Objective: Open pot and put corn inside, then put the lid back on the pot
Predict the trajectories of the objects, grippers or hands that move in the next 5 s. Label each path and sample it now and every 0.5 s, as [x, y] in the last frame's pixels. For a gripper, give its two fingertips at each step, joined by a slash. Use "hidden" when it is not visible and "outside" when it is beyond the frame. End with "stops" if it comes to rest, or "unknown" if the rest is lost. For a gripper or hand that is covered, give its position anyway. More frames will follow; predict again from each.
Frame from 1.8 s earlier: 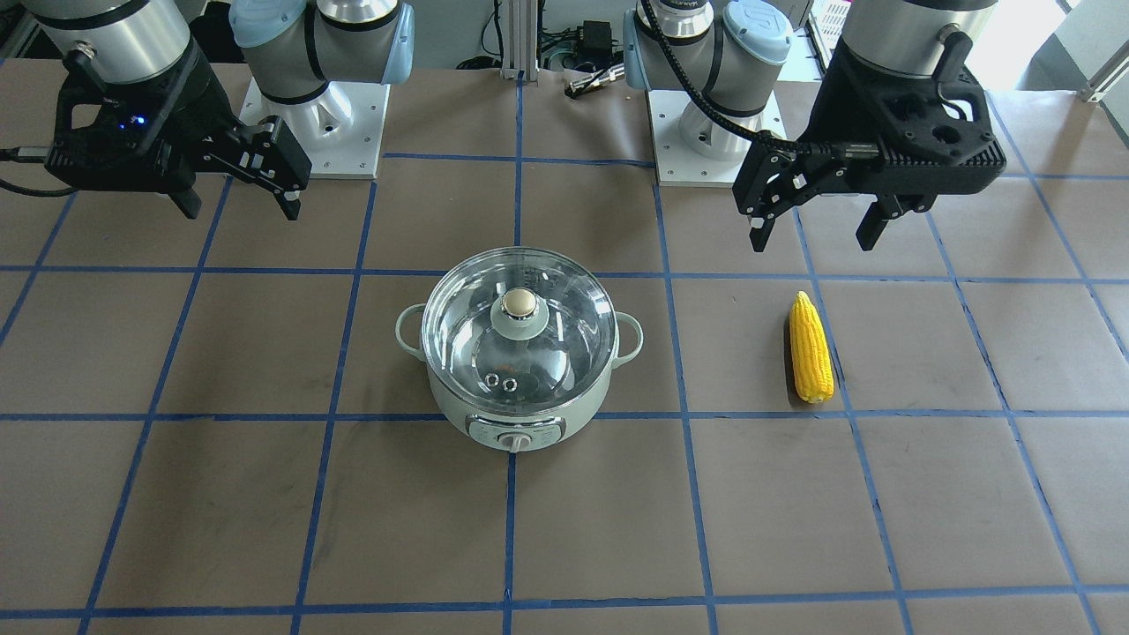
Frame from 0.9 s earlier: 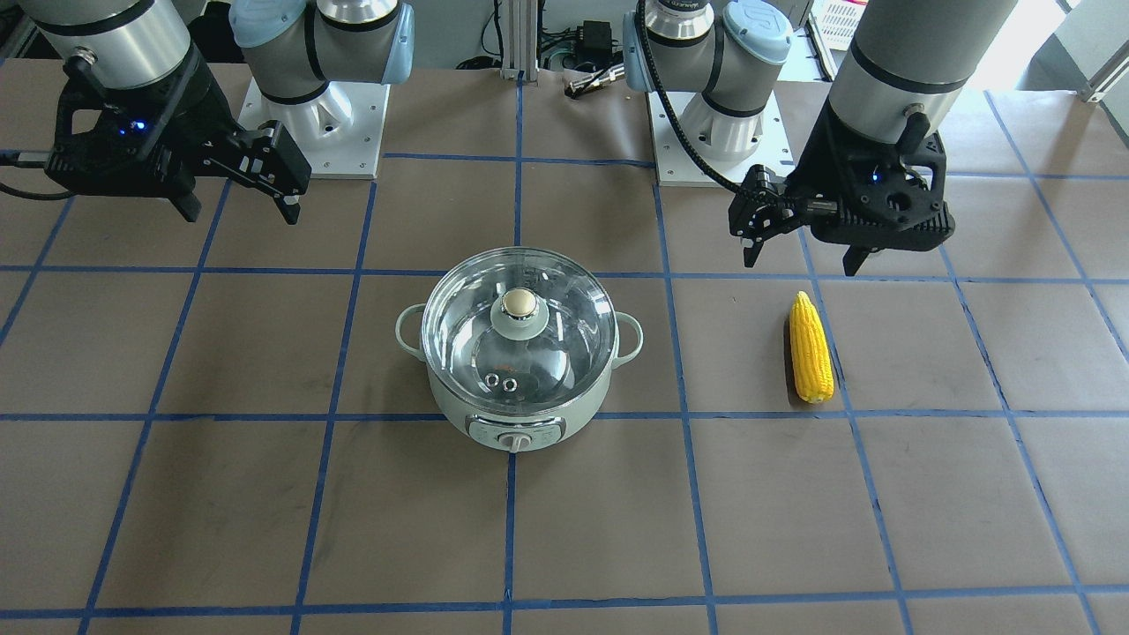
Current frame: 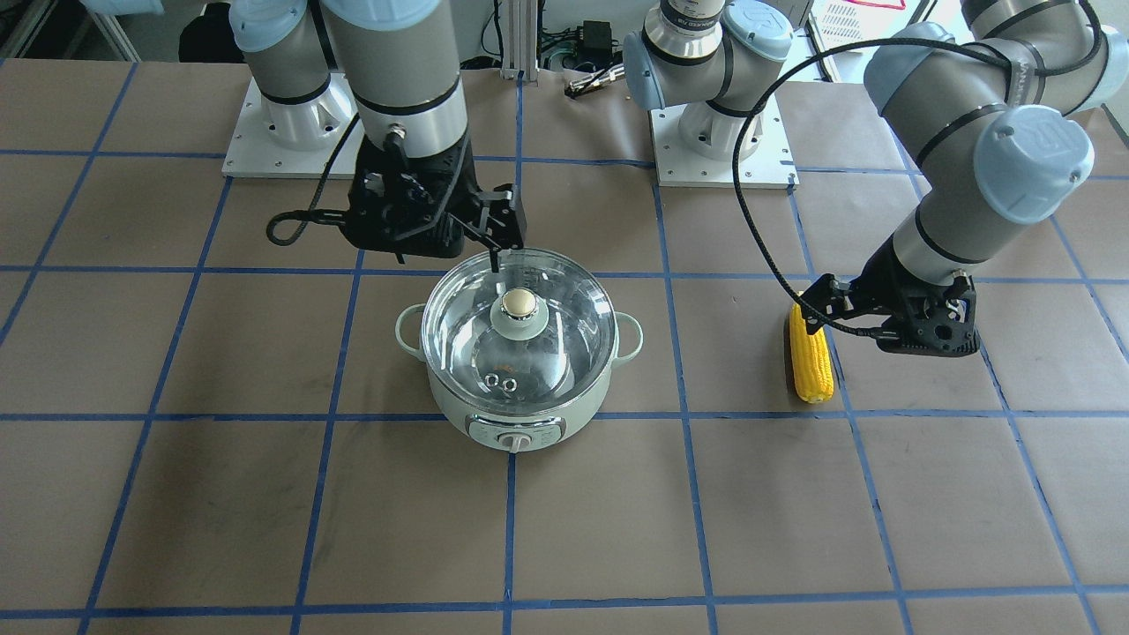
glass pot lid: [520, 326] [520, 326] [520, 326] [520, 326] [520, 324] [520, 321] [520, 318] [425, 287] [319, 253] [234, 226] [230, 225]
yellow corn cob: [810, 347] [810, 347] [810, 347] [810, 347] [817, 346] [830, 342] [844, 339] [770, 337] [687, 335] [613, 334] [572, 340]
robot's left gripper: [882, 332]/[810, 327] [882, 348]/[822, 350] [864, 360]/[807, 362] [842, 364]/[787, 361] [822, 363]/[791, 361] [820, 365]/[800, 363] [839, 357]/[817, 355] [849, 351]/[824, 348] [692, 347]/[664, 345] [582, 324]/[554, 322] [527, 341]/[501, 338]
robot's right gripper: [473, 263]/[387, 253] [545, 300]/[466, 291] [541, 309]/[470, 296] [554, 319]/[483, 306] [544, 321]/[486, 311] [533, 319]/[495, 312] [541, 309]/[501, 303] [430, 264]/[385, 258] [258, 205]/[207, 204] [244, 200]/[192, 199] [238, 200]/[186, 198]

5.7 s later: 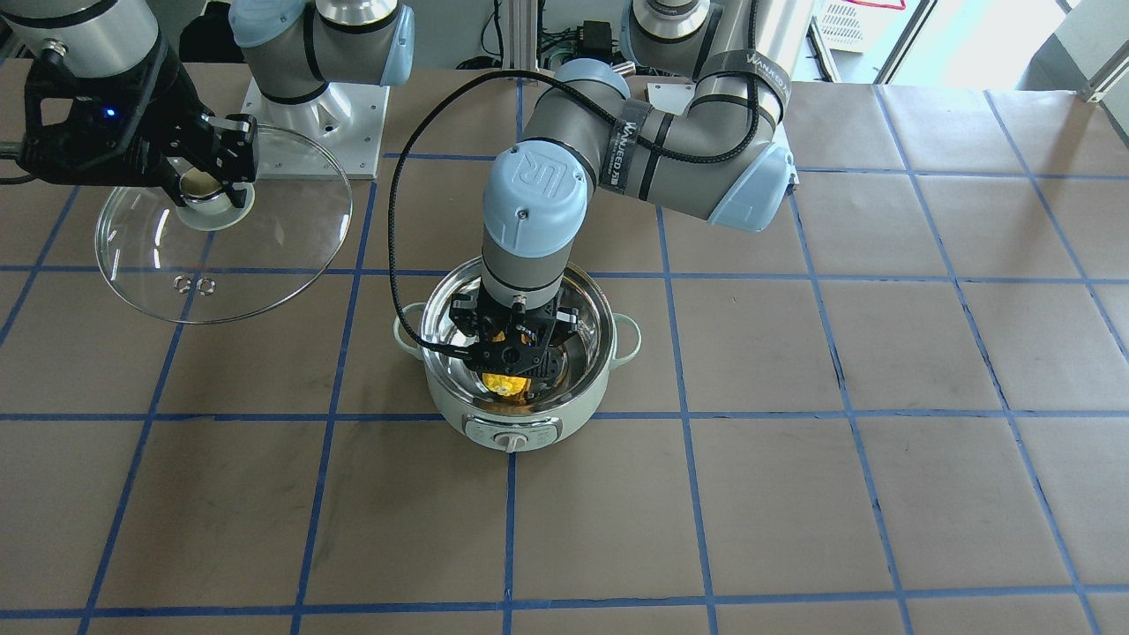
glass pot lid: [224, 224] [224, 224] [228, 226] [324, 265] [419, 301] [484, 322] [504, 325] [515, 327] stops
robot's left gripper: [524, 349]/[496, 346] [543, 351]/[476, 344] [547, 347]/[475, 336] [654, 342]/[573, 325] [848, 271]/[747, 263] [881, 220]/[773, 213] [881, 218]/[772, 210] [877, 236]/[769, 227] [850, 264]/[746, 249] [829, 273]/[731, 260] [824, 272]/[727, 260]
robot's right gripper: [237, 200]/[185, 197] [237, 199]/[185, 197] [237, 200]/[186, 197] [246, 214]/[195, 210] [449, 283]/[403, 281] [532, 309]/[491, 306] [530, 308]/[491, 305] [531, 312]/[492, 309] stops

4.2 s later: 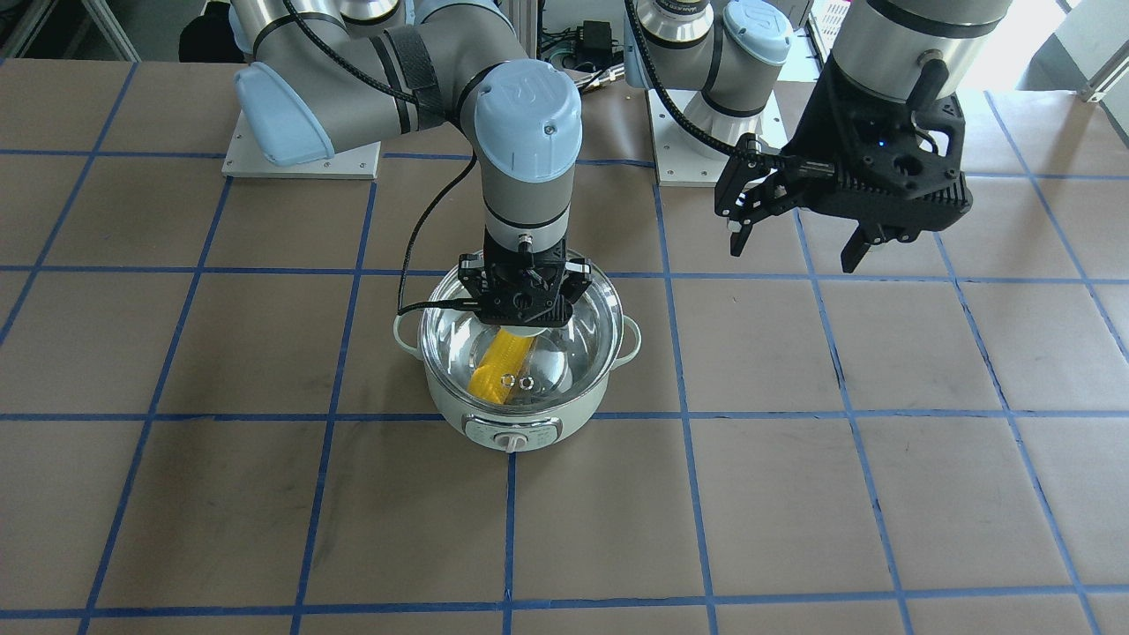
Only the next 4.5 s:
robot's left gripper: [844, 264]/[741, 250] [825, 273]/[728, 261] [825, 271]/[728, 259] [823, 276]/[727, 265] [827, 290]/[730, 280] [823, 292]/[728, 283] [826, 292]/[729, 283] [824, 290]/[728, 282] [810, 327]/[718, 317] [808, 329]/[713, 319]
robot's right gripper: [543, 315]/[504, 313] [540, 317]/[502, 314] [532, 318]/[494, 316] [531, 319]/[492, 317] [533, 324]/[495, 322] [532, 325]/[493, 323] [533, 304]/[456, 299] [411, 209]/[321, 202] [275, 170]/[175, 171] [255, 170]/[153, 171]

